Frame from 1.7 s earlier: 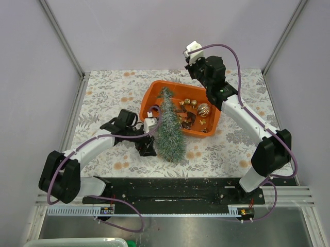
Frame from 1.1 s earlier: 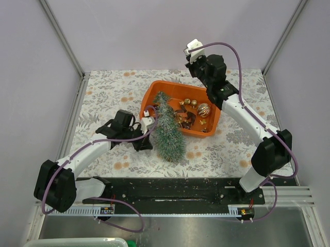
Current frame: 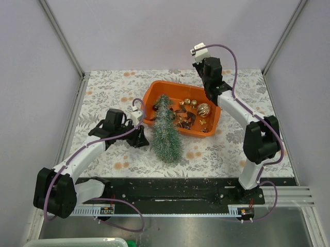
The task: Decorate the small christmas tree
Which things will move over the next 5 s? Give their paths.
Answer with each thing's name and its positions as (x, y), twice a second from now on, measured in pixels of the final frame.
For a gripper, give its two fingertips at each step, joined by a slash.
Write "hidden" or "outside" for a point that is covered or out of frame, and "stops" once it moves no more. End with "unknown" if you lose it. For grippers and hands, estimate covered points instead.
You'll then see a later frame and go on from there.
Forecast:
thin wire light string: (170, 111) (174, 118) (180, 128) (176, 133) (175, 133) (175, 134) (175, 134) (175, 135) (176, 140) (176, 145) (174, 143)
robot's left gripper: (146, 140)/(149, 143) (142, 140)/(148, 147) (129, 128)/(136, 137) (127, 122)/(134, 140) (167, 120)/(167, 144) (195, 120)/(197, 143) (202, 130)/(205, 150) (207, 138)/(208, 142) (204, 142)/(204, 142) (196, 141)/(196, 141) (191, 140)/(191, 140)
robot's right gripper: (205, 62)/(205, 62) (214, 79)/(214, 79) (222, 112)/(222, 112) (207, 121)/(207, 121) (205, 125)/(205, 125) (206, 129)/(206, 129) (207, 129)/(207, 129) (205, 129)/(205, 129) (207, 136)/(214, 127) (214, 139)/(229, 128) (210, 143)/(225, 137)

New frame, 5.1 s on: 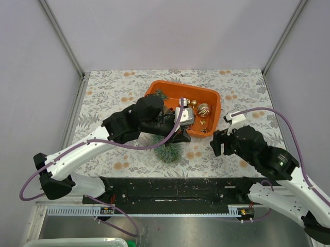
thin wire light string: (174, 143) (173, 142) (173, 142) (174, 139) (187, 114) (176, 108) (164, 106) (158, 104) (152, 103) (148, 103) (146, 104)
robot's left gripper: (191, 140)/(191, 140) (186, 138)/(186, 138) (186, 139)/(186, 139) (186, 139)/(186, 139) (176, 145)/(176, 145) (167, 149)/(167, 149) (163, 148)/(163, 148) (159, 148)/(159, 148) (155, 150)/(155, 150) (152, 150)/(152, 150) (148, 146)/(148, 146)
robot's right gripper: (210, 143)/(225, 137) (208, 149)/(225, 149) (201, 148)/(213, 149) (202, 141)/(203, 141) (218, 115)/(218, 115) (211, 81)/(211, 81) (191, 45)/(191, 45) (177, 28)/(177, 28) (162, 29)/(162, 29) (158, 28)/(158, 28) (153, 41)/(153, 41)

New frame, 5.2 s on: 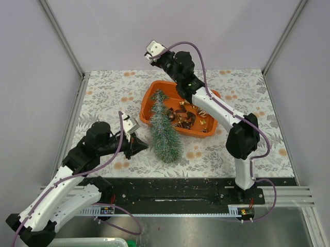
thin wire light string: (145, 104) (151, 104) (162, 98) (174, 100) (180, 107) (180, 111) (180, 114) (181, 113) (181, 114) (182, 114) (183, 117)
robot's left gripper: (148, 146)/(148, 146) (142, 141)/(142, 141) (143, 129)/(143, 129) (141, 116)/(154, 125) (129, 117)/(145, 127) (123, 123)/(139, 133) (134, 128)/(147, 136) (119, 125)/(137, 129) (139, 128)/(150, 133) (135, 127)/(147, 131) (134, 117)/(144, 135)
robot's right gripper: (153, 46)/(153, 46) (162, 54)/(162, 54) (187, 60)/(187, 60) (218, 66)/(218, 66) (239, 77)/(239, 77) (247, 92)/(247, 92) (245, 99)/(245, 99) (252, 97)/(252, 97) (256, 97)/(256, 97) (262, 99)/(262, 99) (263, 108)/(263, 108)

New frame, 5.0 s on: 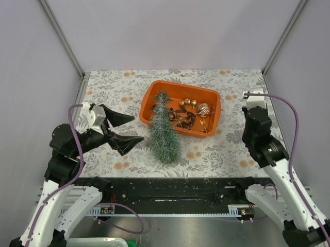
thin wire light string: (183, 117) (180, 120) (177, 124) (175, 129) (174, 131) (173, 130) (172, 128) (171, 127) (170, 127) (170, 125) (169, 120)
robot's left gripper: (135, 117)/(144, 135) (154, 119)/(159, 141) (169, 114)/(172, 138) (200, 107)/(200, 134) (217, 114)/(211, 140) (215, 134)/(215, 136) (203, 129)/(203, 129) (197, 127)/(197, 127) (189, 125)/(189, 125) (184, 122)/(184, 122) (163, 133)/(163, 133)
robot's right gripper: (262, 110)/(262, 110) (232, 124)/(232, 124) (207, 128)/(207, 128) (210, 146)/(210, 146) (205, 150)/(205, 150) (204, 152)/(204, 152) (211, 144)/(215, 136) (211, 144)/(216, 135) (206, 143)/(211, 136) (212, 138)/(212, 138) (196, 95)/(196, 95)

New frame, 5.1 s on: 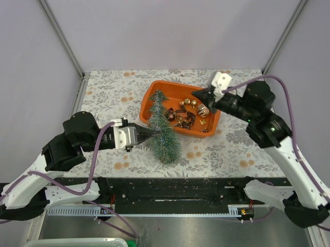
thin wire light string: (169, 119) (160, 114) (153, 112) (150, 110) (154, 110) (162, 114) (165, 118) (165, 119) (165, 120) (164, 122) (164, 124)
robot's left gripper: (161, 133)/(161, 133) (145, 134)/(145, 134) (131, 129)/(131, 129) (123, 128)/(125, 130) (124, 113)/(133, 121) (130, 107)/(148, 122) (134, 113)/(151, 128) (134, 112)/(150, 129) (129, 108)/(147, 123) (140, 117)/(153, 131) (136, 123)/(145, 136)
robot's right gripper: (192, 92)/(192, 92) (159, 66)/(159, 66) (144, 67)/(144, 67) (142, 60)/(142, 60) (162, 59)/(162, 59) (181, 79)/(181, 79) (199, 95)/(199, 95) (212, 111)/(212, 111) (215, 116)/(215, 116) (201, 146)/(201, 146) (179, 166)/(179, 166)

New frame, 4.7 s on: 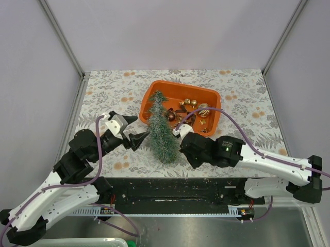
robot's left gripper: (139, 118)/(150, 131) (139, 137)/(144, 153) (147, 153)/(147, 172) (154, 154)/(152, 175) (154, 158)/(153, 162) (149, 157)/(149, 157) (145, 153)/(145, 153) (139, 150)/(139, 150) (135, 149)/(135, 149) (136, 141)/(136, 141) (145, 130)/(145, 130)
robot's right gripper: (189, 159)/(189, 159) (161, 163)/(161, 163) (151, 152)/(151, 152) (149, 153)/(149, 153) (148, 155)/(148, 155) (164, 153)/(167, 149) (171, 120)/(190, 110) (154, 105)/(173, 94) (143, 112)/(160, 101) (159, 115)/(167, 108) (168, 118)/(178, 108)

